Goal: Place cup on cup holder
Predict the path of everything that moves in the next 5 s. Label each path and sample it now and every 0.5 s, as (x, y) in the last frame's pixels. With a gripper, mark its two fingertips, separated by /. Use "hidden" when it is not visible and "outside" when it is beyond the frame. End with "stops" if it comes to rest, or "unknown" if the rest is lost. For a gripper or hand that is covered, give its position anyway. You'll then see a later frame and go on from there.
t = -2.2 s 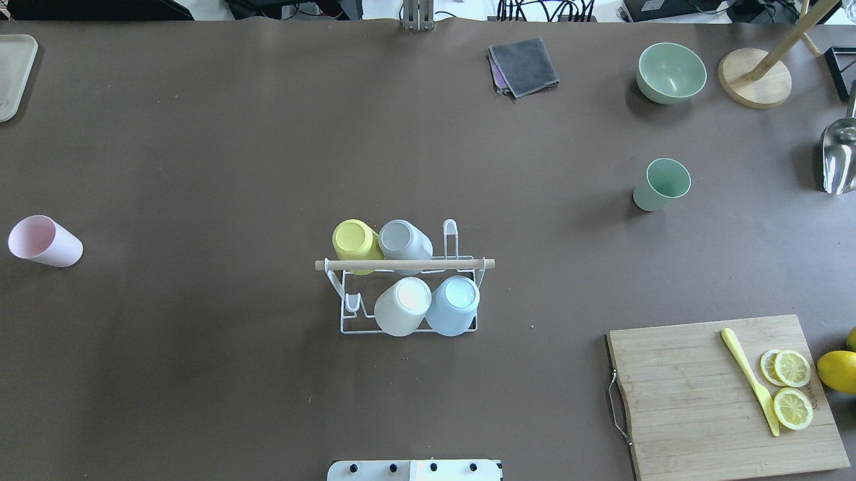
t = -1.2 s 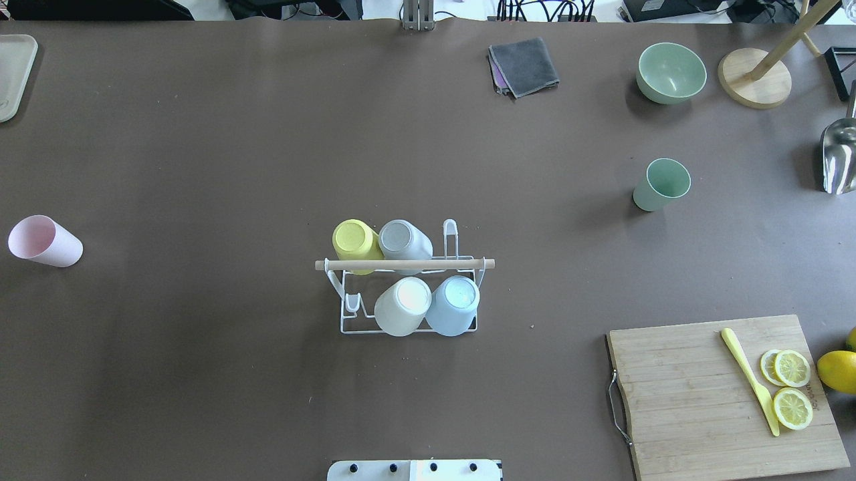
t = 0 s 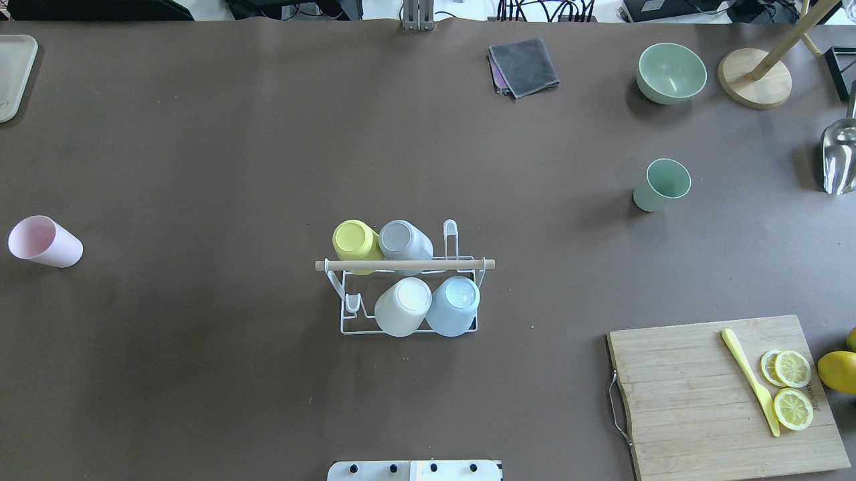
robot's left gripper: outside outside outside/(50, 143) (28, 161)/(74, 175) (23, 182)/(67, 196) (28, 195)/(72, 205) (46, 211)/(88, 221) (50, 228)/(91, 239) (43, 232)/(82, 245) (40, 237)/(79, 250) (40, 239)/(79, 252)
robot's right gripper: outside (769, 190)/(816, 168) (697, 185)/(739, 161) (655, 161)/(694, 135) (620, 153)/(652, 121) (608, 164)/(630, 125) (612, 188)/(627, 147) (620, 195)/(632, 155) (631, 201)/(640, 161) (632, 207)/(640, 167) (641, 209)/(647, 170)

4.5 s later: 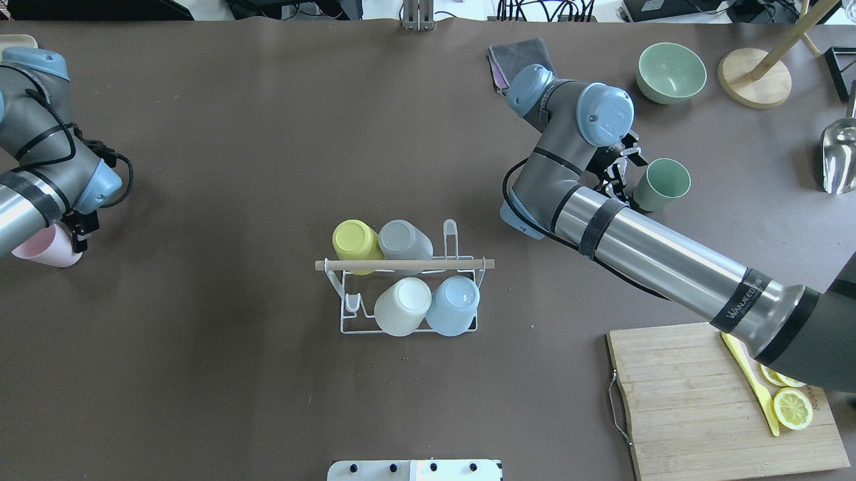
pink cup: (47, 242) (47, 242) (45, 241) (28, 207) (13, 167) (27, 130) (43, 90) (122, 71) (203, 52) (275, 80) (290, 160)
mint green cup: (662, 184) (662, 184) (663, 184) (669, 186) (676, 187) (678, 184) (697, 170) hidden hidden hidden (752, 179)
robot's left gripper: (40, 237)/(79, 250) (40, 240)/(79, 252) (47, 242)/(75, 252) (34, 224)/(62, 234) (9, 163)/(37, 177) (27, 118)/(57, 136) (48, 69)/(80, 91) (141, 36)/(170, 59) (213, 10)/(241, 35) (271, 36)/(300, 61) (280, 129)/(307, 159)
robot's right gripper: (633, 207)/(641, 167) (641, 210)/(648, 170) (651, 215)/(657, 175) (661, 220)/(666, 180) (666, 220)/(671, 180) (672, 214)/(675, 181) (689, 200)/(692, 169) (723, 176)/(729, 146) (725, 162)/(732, 131) (723, 161)/(732, 130) (731, 199)/(748, 174)

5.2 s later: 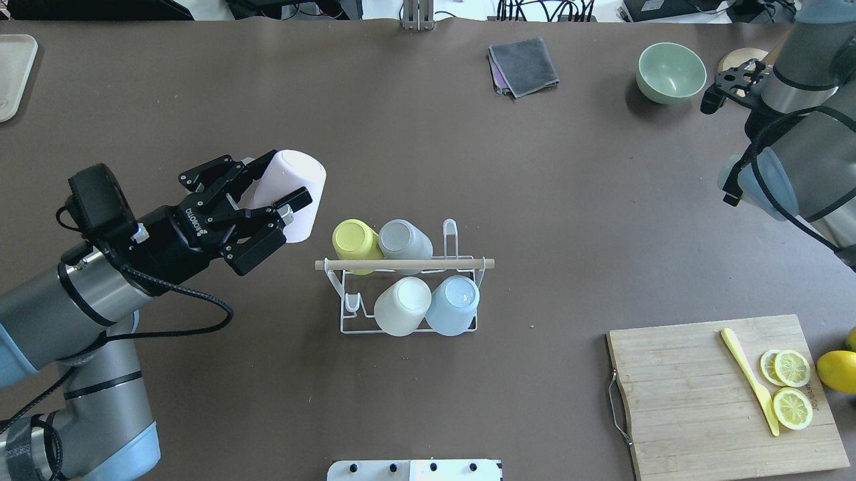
pink cup: (286, 195) (317, 257) (329, 266) (343, 265) (348, 268) (352, 272) (356, 280) (356, 283) (354, 283) (350, 283) (347, 284)
mint green cup: (752, 179) (737, 174) (711, 173) (663, 144) (604, 123) (544, 102) (489, 148) (468, 179) (476, 188) (480, 178) (478, 169)
robot's left gripper: (284, 159)/(310, 193) (314, 224)/(343, 261) (324, 235)/(356, 271) (340, 235)/(371, 270) (348, 236)/(379, 271) (349, 241)/(380, 276) (353, 252)/(383, 287) (354, 255)/(384, 290) (353, 255)/(382, 290) (349, 255)/(378, 289) (345, 256)/(374, 290)
robot's right gripper: (727, 203)/(746, 180) (710, 196)/(726, 171) (679, 196)/(687, 167) (633, 167)/(642, 135) (561, 140)/(576, 107) (500, 102)/(524, 66) (449, 156)/(476, 119) (435, 191)/(455, 150) (446, 207)/(459, 165) (453, 196)/(466, 153) (447, 188)/(457, 142)

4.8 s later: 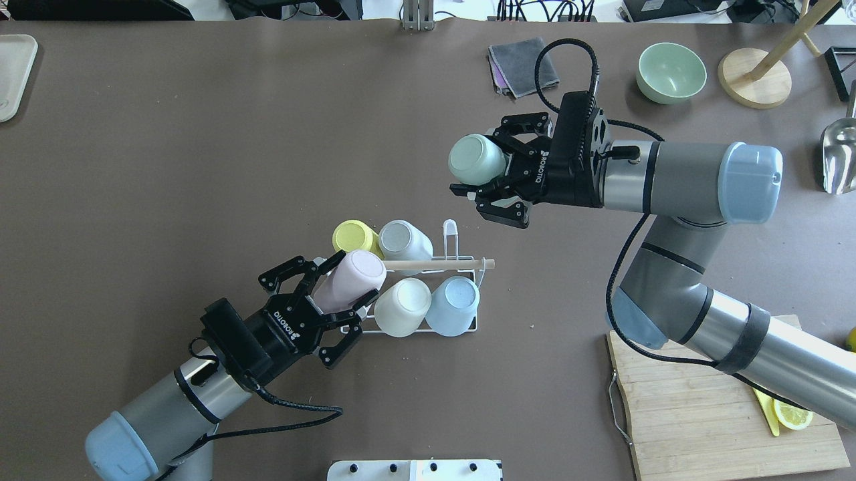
pink cup: (349, 283) (343, 284) (347, 296) (352, 308) stops
mint green cup: (479, 167) (478, 172) (467, 187) (455, 203) (439, 201) (437, 209) (437, 216) (436, 219) (445, 231) (452, 240) (452, 240)
robot's left gripper: (347, 255)/(377, 290) (341, 257)/(370, 291) (325, 252)/(362, 293) (318, 249)/(360, 297) (298, 205)/(346, 253) (279, 111)/(331, 166) (212, 24)/(259, 74) (127, 16)/(167, 52) (65, 31)/(104, 59) (21, 99)/(62, 120) outside/(10, 161)
robot's right gripper: (450, 186)/(463, 143) (450, 196)/(456, 147) (445, 224)/(448, 175) (429, 232)/(431, 185) (414, 227)/(416, 182) (413, 234)/(416, 190) (411, 244)/(413, 201) (412, 246)/(414, 203) (417, 251)/(419, 198) (419, 254)/(422, 195) (424, 247)/(428, 190)

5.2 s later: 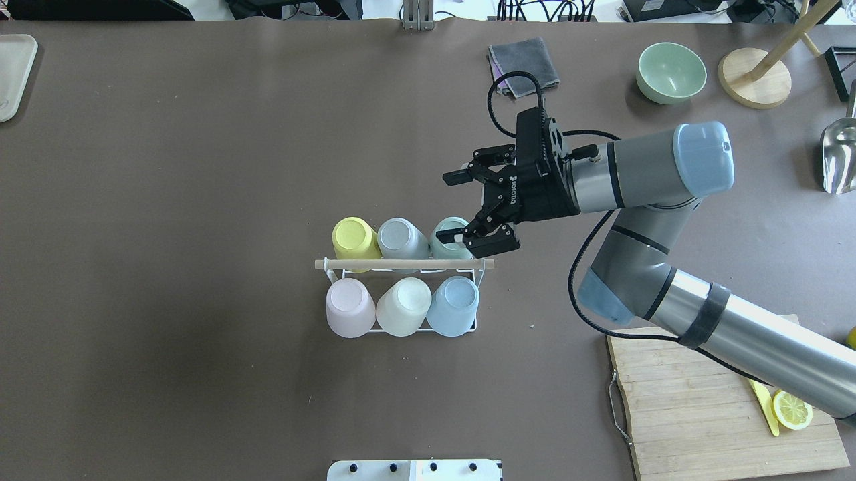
robot's right gripper: (436, 235)/(442, 181) (537, 171)/(553, 136) (648, 143)/(676, 139) (769, 173)/(804, 181) (854, 215)/outside outside outside outside outside outside outside

